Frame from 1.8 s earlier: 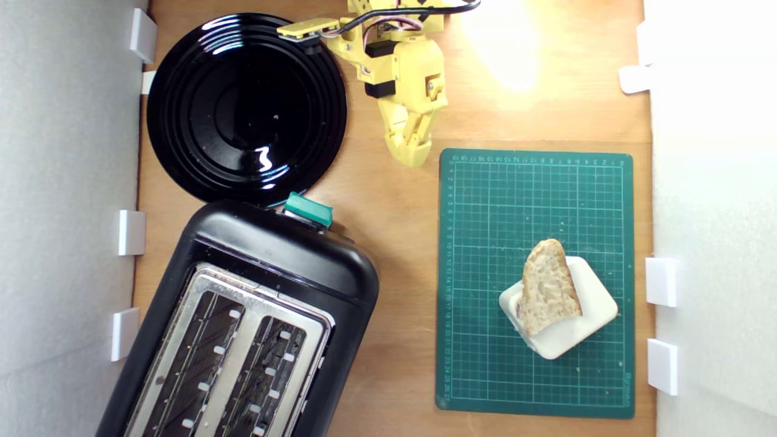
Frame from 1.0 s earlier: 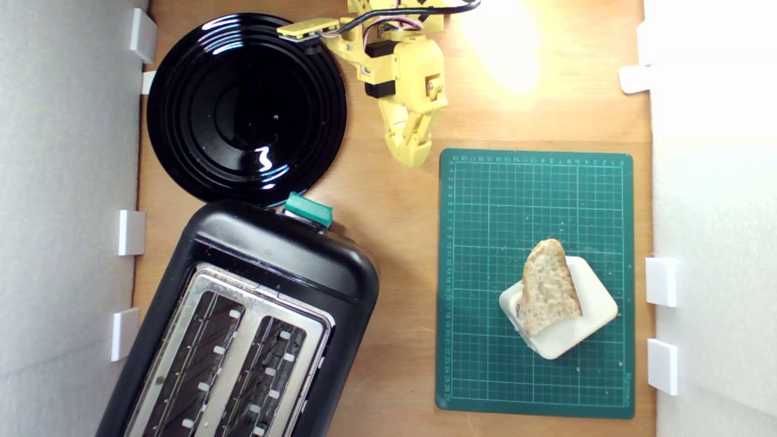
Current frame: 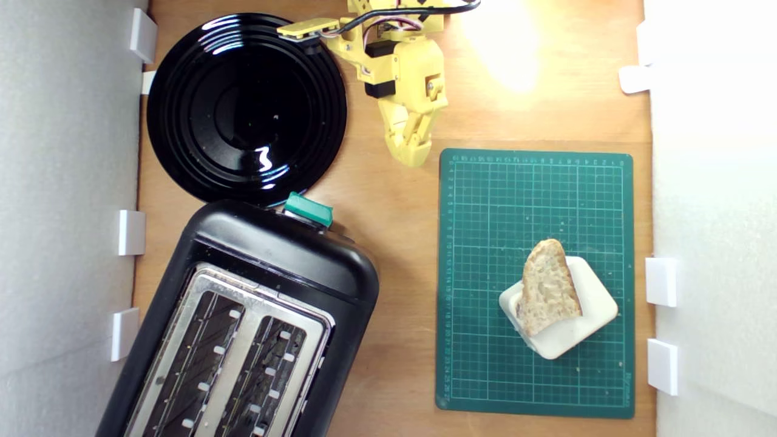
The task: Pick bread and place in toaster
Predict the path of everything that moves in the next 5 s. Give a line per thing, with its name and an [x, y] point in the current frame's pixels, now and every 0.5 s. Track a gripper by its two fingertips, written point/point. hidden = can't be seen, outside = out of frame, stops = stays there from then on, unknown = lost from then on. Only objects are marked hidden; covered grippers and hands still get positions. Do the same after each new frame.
robot's right gripper: [406, 167]/[405, 166] [406, 167]/[405, 166] [406, 167]/[405, 166] [405, 163]/[403, 161] [437, 186]/[436, 184] [467, 212]/[466, 210] [511, 213]/[509, 212] [496, 213]/[495, 212] [482, 211]/[481, 210] [477, 210]/[476, 209] [493, 190]/[492, 190]

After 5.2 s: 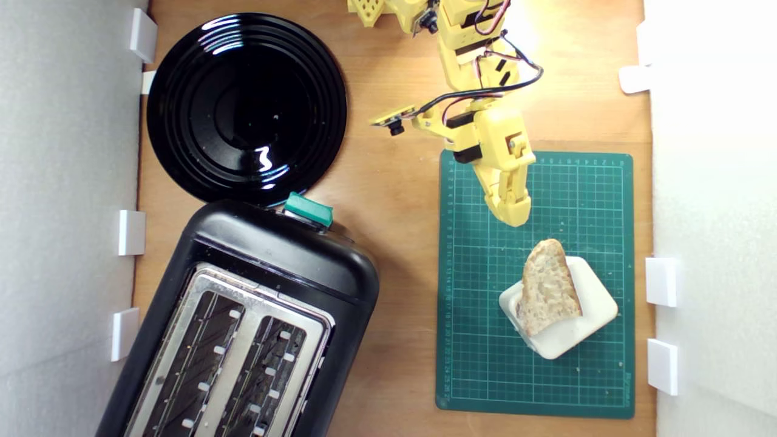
slice of bread: [548, 290] [548, 290] [548, 290] [548, 291] [549, 296] [549, 296] [549, 296] [549, 296] [549, 296] [549, 297] [555, 306]
robot's right gripper: [496, 197]/[493, 197] [492, 211]/[483, 210] [504, 219]/[490, 221] [519, 224]/[505, 228] [529, 234]/[513, 238] [531, 238]/[516, 242] [531, 238]/[516, 242] [533, 243]/[519, 247] [533, 246]/[519, 250] [525, 234]/[520, 236] [526, 237]/[521, 239]

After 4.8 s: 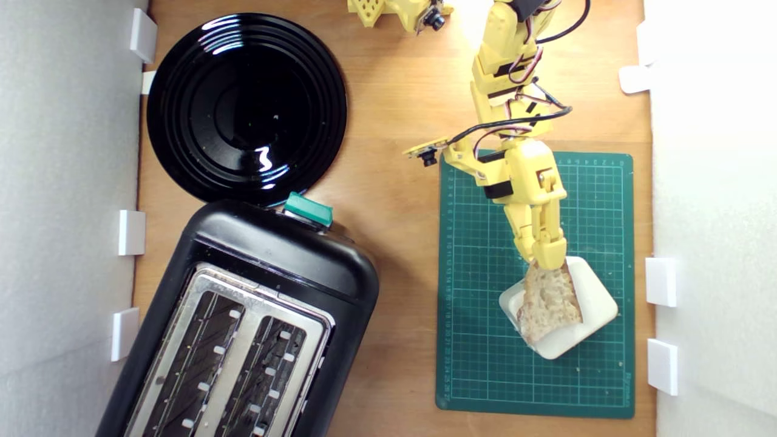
slice of bread: [549, 297] [564, 319] [567, 334] [524, 328] [429, 305] [334, 282] [260, 257] [237, 258] [231, 266] [214, 282] [194, 294]
robot's right gripper: [525, 234]/[520, 236] [546, 259]/[541, 261] [550, 305]/[541, 301] [518, 291]/[502, 292] [429, 281]/[412, 279] [361, 247]/[340, 242] [300, 212]/[281, 201] [259, 207]/[241, 193] [262, 229]/[243, 215] [244, 239]/[226, 225] [224, 269]/[206, 254]

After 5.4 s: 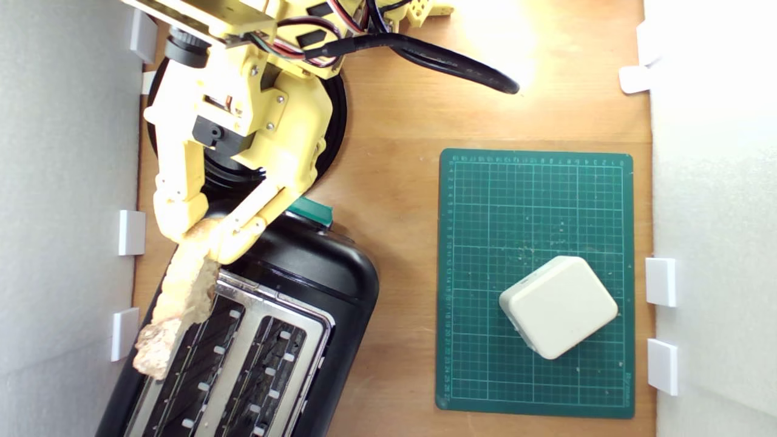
slice of bread: [180, 297] [191, 301] [195, 316] [205, 339] [205, 347] [202, 352] [200, 355] [206, 356] [215, 356] stops
robot's right gripper: [210, 260]/[193, 246] [222, 259]/[207, 245] [220, 284]/[205, 270] [245, 304]/[231, 291] [227, 296]/[213, 284] [227, 296]/[213, 283] [250, 310]/[236, 298] [253, 316]/[234, 298] [263, 328]/[225, 295] [281, 314]/[236, 276] [418, 235]/[376, 207]

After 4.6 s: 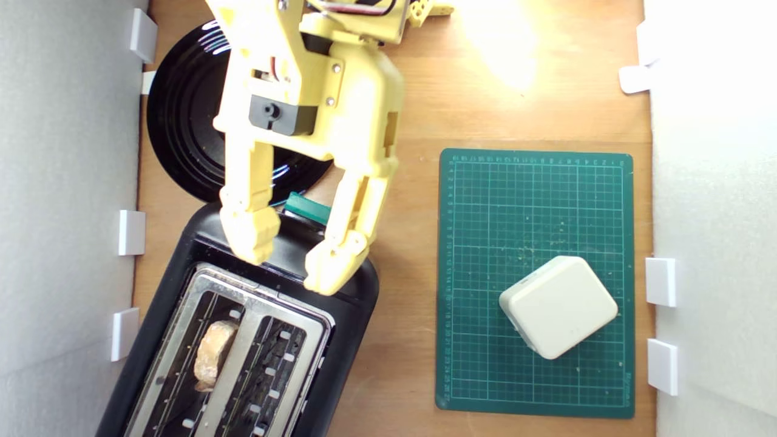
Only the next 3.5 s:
robot's right gripper: [301, 306]/[255, 268] [431, 217]/[392, 191] [434, 162]/[413, 148] [435, 144]/[429, 141] [421, 137]/[419, 136] stops

